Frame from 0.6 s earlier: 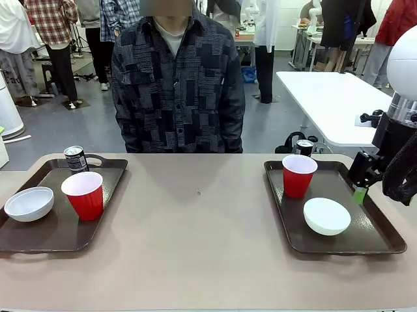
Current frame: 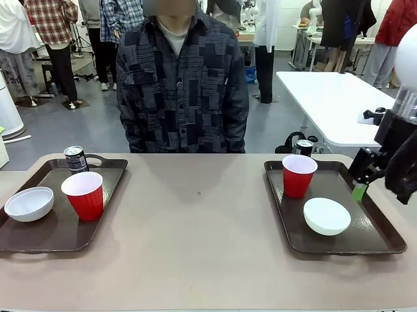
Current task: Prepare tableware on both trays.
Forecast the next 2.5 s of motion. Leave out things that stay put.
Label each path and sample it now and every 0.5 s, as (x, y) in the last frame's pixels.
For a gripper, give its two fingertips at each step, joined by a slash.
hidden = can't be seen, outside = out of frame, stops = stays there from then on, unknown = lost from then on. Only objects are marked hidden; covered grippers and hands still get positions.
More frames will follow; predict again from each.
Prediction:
robot's right gripper: (401, 199)/(360, 194) outside/(410, 130) outside outside outside outside

